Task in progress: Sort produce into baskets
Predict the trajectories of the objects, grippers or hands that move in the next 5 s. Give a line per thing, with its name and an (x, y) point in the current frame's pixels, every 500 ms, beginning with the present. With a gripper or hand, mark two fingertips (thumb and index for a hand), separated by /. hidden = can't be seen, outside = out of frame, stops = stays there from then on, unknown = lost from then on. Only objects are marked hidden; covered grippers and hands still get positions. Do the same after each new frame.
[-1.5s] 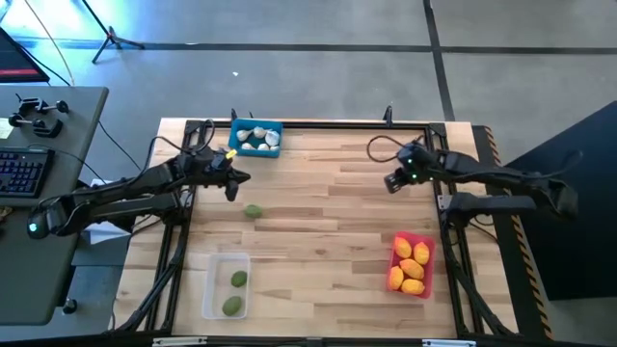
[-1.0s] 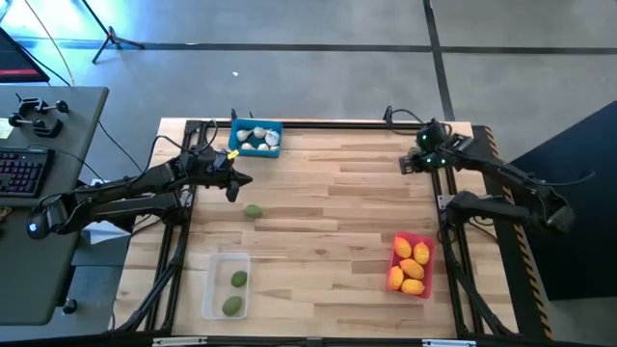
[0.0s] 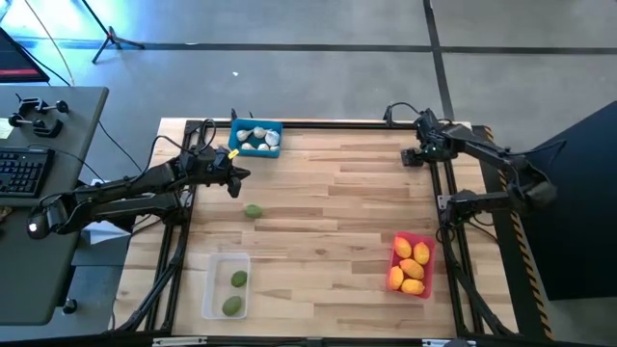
dark green avocado: (415, 154) hidden hidden hidden hidden (346, 146) (337, 147) (332, 151) (332, 154) stops
robot's left gripper: (250, 173)/(250, 173) (250, 173)/(250, 173) (250, 172)/(250, 173) (250, 172)/(250, 173) (251, 173)/(251, 173) (258, 151)/(258, 151) (274, 135)/(273, 140) (313, 130)/(313, 141) (336, 148)/(333, 160) stops
robot's right gripper: (412, 163)/(429, 160) (412, 160)/(430, 158) (409, 159)/(427, 158) (408, 163)/(422, 163) (408, 162)/(414, 162) (349, 151)/(353, 149) (330, 158)/(332, 152) (328, 161)/(329, 154) (327, 164)/(329, 157) stops

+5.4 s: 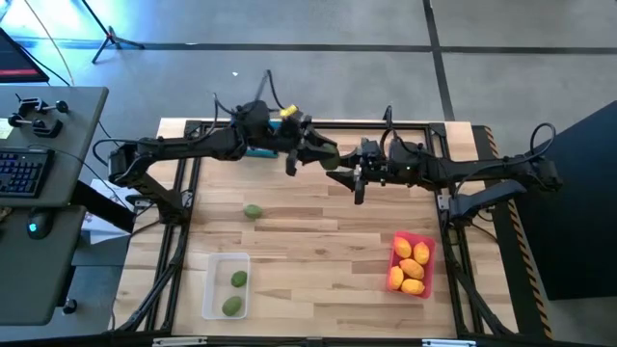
dark green avocado: (329, 156) (300, 176) (251, 227) (224, 266) hidden hidden hidden (223, 276) stops
robot's left gripper: (337, 148)/(335, 154) (319, 156)/(316, 163) (254, 222)/(254, 228) (239, 257)/(242, 262) (225, 257)/(230, 262) (231, 262)/(236, 267) (232, 264)/(238, 273) (231, 262)/(235, 274) (238, 224)/(240, 234) (250, 206)/(250, 220) (254, 202)/(251, 216)
robot's right gripper: (327, 171)/(329, 160) (331, 177)/(335, 165) (337, 177)/(337, 175) (338, 171)/(338, 171) (338, 167)/(338, 167) (338, 167)/(338, 167) (339, 167)/(339, 167) (339, 167)/(339, 167) (339, 164)/(339, 164) (340, 160)/(340, 160) (342, 154)/(342, 154)

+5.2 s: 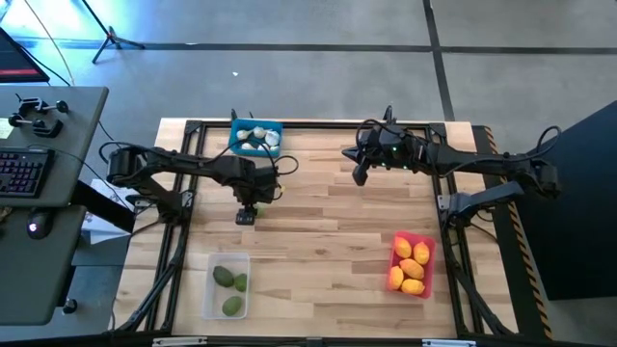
light green avocado: (253, 211) hidden hidden hidden hidden hidden hidden hidden (225, 290) stops
robot's left gripper: (255, 201)/(253, 215) (257, 202)/(256, 216) (257, 205)/(256, 216) (260, 211)/(260, 216) (247, 251)/(248, 256) (224, 294)/(226, 300) (228, 291)/(231, 295) (224, 287)/(230, 295) (242, 284)/(245, 292) (277, 235)/(277, 236) (285, 187)/(285, 187)
robot's right gripper: (343, 152)/(343, 152) (344, 150)/(344, 150) (345, 151)/(345, 151) (346, 154)/(346, 154) (351, 161)/(351, 161) (351, 161)/(351, 161) (351, 161)/(351, 161) (351, 161)/(351, 161) (349, 163)/(349, 163) (347, 166)/(347, 166) (354, 170)/(354, 170)

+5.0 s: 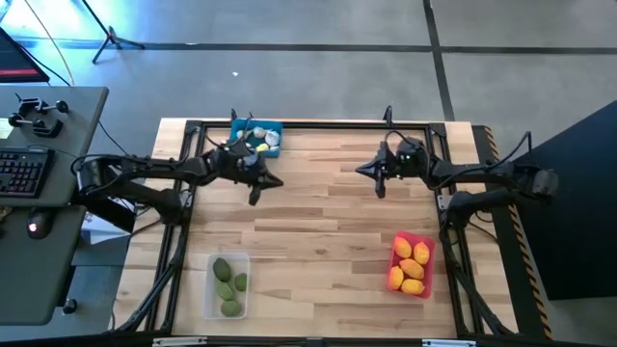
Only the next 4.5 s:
human hand: outside outside outside outside outside outside outside (13, 232)/(33, 225) (17, 225)/(29, 214) (20, 221)/(29, 209)
robot's left gripper: (285, 187)/(285, 187) (266, 176)/(266, 176) (250, 171)/(250, 171) (238, 167)/(238, 167) (233, 161)/(233, 161) stops
robot's right gripper: (354, 170)/(354, 170) (372, 169)/(372, 169) (385, 162)/(385, 162) (389, 166)/(389, 166) (399, 155)/(399, 155) stops

